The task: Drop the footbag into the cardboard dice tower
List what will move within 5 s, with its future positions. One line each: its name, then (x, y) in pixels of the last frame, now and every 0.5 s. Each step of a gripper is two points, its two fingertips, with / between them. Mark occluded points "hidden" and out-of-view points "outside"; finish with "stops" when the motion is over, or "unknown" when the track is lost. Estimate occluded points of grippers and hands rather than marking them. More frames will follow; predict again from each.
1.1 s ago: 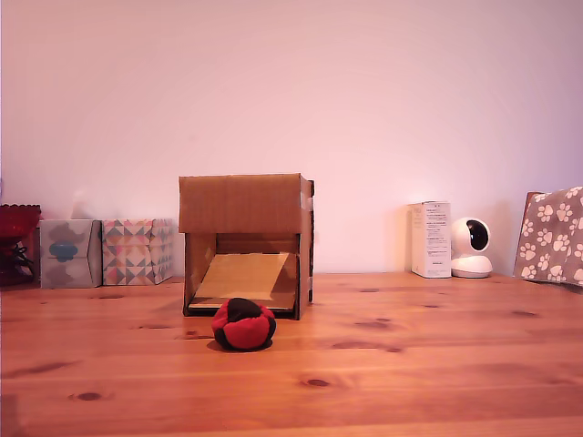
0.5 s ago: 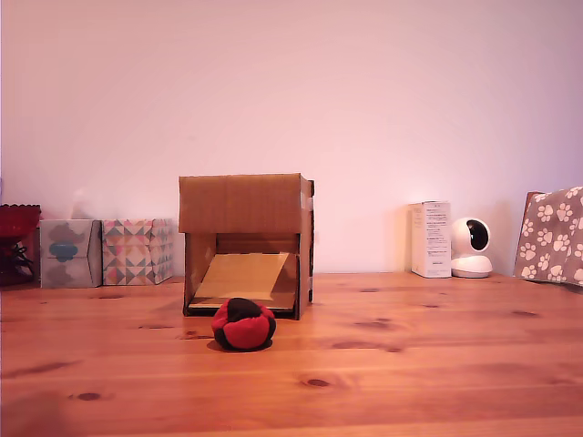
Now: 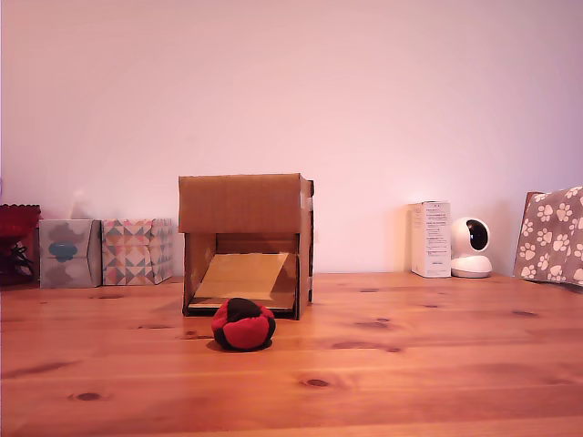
red and black footbag: (243, 324) (243, 324) (243, 324) (243, 324) (243, 324) (243, 324) (235, 292) (223, 214) (215, 121) (235, 85) (257, 126)
gripper: outside (56, 141)/(57, 141) (154, 210)/(155, 210) (178, 255)/(220, 249) (213, 282)/(259, 280) (226, 328)/(272, 327) (244, 326)/(252, 325) (219, 226)/(225, 224) (216, 125)/(223, 123) (237, 78)/(244, 76) (262, 127)/(268, 126)

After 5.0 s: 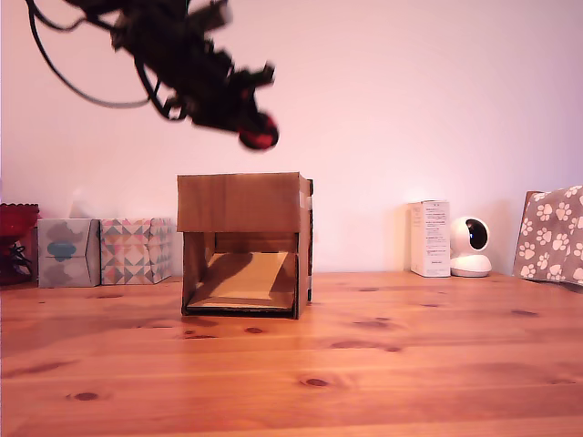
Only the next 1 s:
red and black footbag: (259, 131) (252, 146) (220, 304)
gripper: (261, 134)/(267, 133) (249, 145)/(270, 141) (230, 138)/(258, 131)

